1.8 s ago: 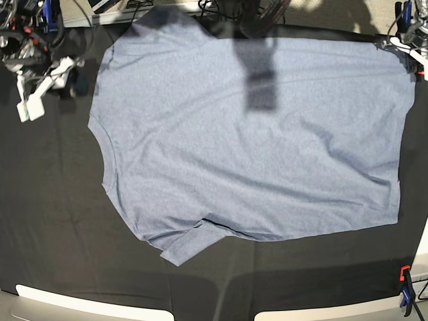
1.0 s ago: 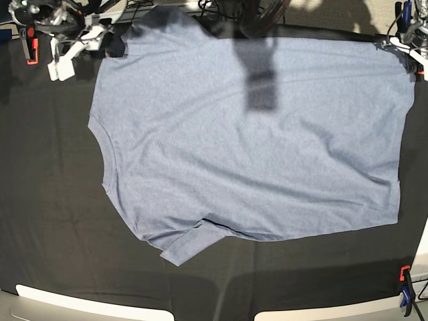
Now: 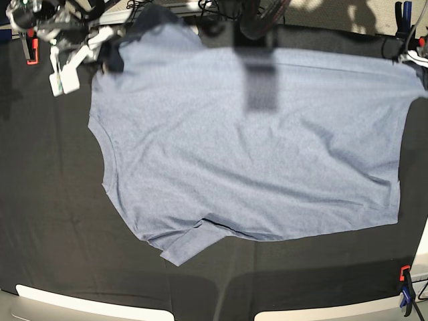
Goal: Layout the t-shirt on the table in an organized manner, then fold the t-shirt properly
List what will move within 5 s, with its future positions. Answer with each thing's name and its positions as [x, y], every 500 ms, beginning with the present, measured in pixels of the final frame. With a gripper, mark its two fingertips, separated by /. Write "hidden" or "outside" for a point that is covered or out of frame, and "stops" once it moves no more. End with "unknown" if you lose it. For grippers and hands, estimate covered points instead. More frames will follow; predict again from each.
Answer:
blue t-shirt: [243, 138] [249, 168] [249, 175] [246, 174] [245, 174] [245, 173] [244, 173] [243, 173] [243, 173] [244, 173] [244, 161]
robot's left gripper: outside outside [426, 136]/[426, 137] [412, 150]/[411, 150] [416, 150]/[411, 151] outside/[419, 142] [409, 131]/[397, 135] [391, 128]/[390, 129] [390, 124]/[389, 124] [390, 125]/[389, 125] [393, 120]/[392, 121]
robot's right gripper: [113, 72]/[112, 72] [136, 136]/[136, 136] [143, 158]/[142, 158] [125, 159]/[125, 159] [131, 153]/[121, 156] [107, 158]/[96, 161] [84, 144]/[73, 145] [84, 144]/[73, 145] [95, 113]/[76, 115] [106, 116]/[91, 113] [97, 114]/[97, 114]

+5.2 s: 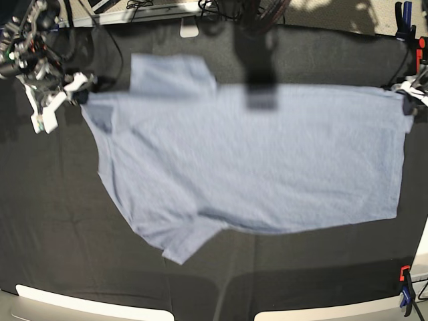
blue t-shirt: [245, 154] [237, 138] stops
robot's left gripper: [407, 111]/[405, 112] [412, 99]/[411, 99] [420, 94]/[407, 94] [421, 97]/[408, 97] [421, 99]/[408, 98] [422, 100]/[409, 99] [422, 102]/[409, 102] stops
robot's right gripper: [83, 105]/[82, 105] [67, 86]/[66, 86] [54, 93]/[41, 94] [81, 103]/[66, 107] [113, 61]/[99, 61] [121, 51]/[108, 50] [152, 46]/[142, 47] [135, 77]/[135, 77] [142, 46]/[123, 50] [151, 42]/[132, 45] [149, 43]/[147, 44]

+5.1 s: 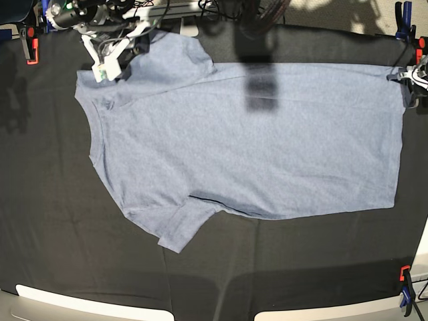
robot's right gripper: [148, 44]/[147, 44] [139, 118]/[138, 118] [159, 175]/[159, 175] [161, 186]/[161, 186] [189, 185]/[175, 188] [194, 123]/[181, 126] [193, 132]/[180, 134] [215, 155]/[203, 158] [194, 114]/[182, 116] [184, 111]/[169, 112] [200, 115]/[186, 115]

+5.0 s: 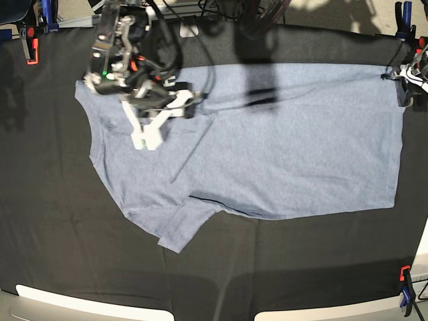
robot's right gripper: [198, 115]/[183, 115] [218, 150]/[203, 152] [229, 207]/[215, 209] [201, 186]/[187, 190] [173, 183]/[158, 185] [163, 174]/[149, 175] [163, 175]/[162, 175] [170, 178]/[153, 181] [168, 178]/[157, 180] [162, 181]/[158, 181] [168, 175]/[155, 176]

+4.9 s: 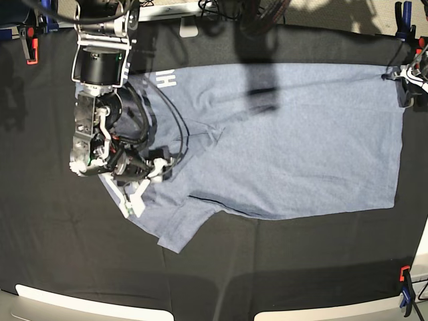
robot's left gripper: [418, 103]/[405, 104] [418, 103]/[405, 104] [418, 103]/[404, 104] [418, 103]/[405, 104] [418, 104]/[405, 104] [418, 105]/[405, 105] [427, 152]/[414, 153] [410, 198]/[398, 203] [402, 192]/[391, 196] [386, 193]/[381, 195] [382, 194]/[382, 194]
robot's right gripper: [169, 177]/[154, 179] [163, 176]/[160, 177] [159, 164]/[158, 165] [191, 109]/[190, 110] [221, 88]/[220, 89] [250, 79]/[236, 88] [226, 160]/[210, 167] [229, 177]/[214, 183] [231, 175]/[215, 181] [231, 177]/[216, 183] [207, 215]/[184, 225]

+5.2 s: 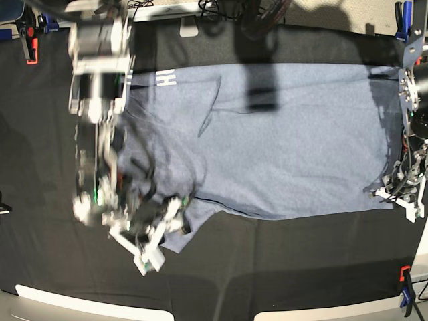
robot's left gripper: [382, 194]/[381, 194] [382, 194]/[381, 194] [382, 193]/[381, 194] [382, 193]/[381, 193] [381, 200]/[381, 200] [397, 194]/[396, 194] stops
robot's right gripper: [196, 230]/[173, 239] [137, 229]/[118, 230] [140, 210]/[124, 210] [141, 205]/[133, 206] [138, 231]/[138, 231] [137, 220]/[128, 223] [135, 235]/[118, 234] [150, 215]/[134, 215] [142, 226]/[126, 226] [142, 211]/[134, 212] [139, 220]/[138, 220]

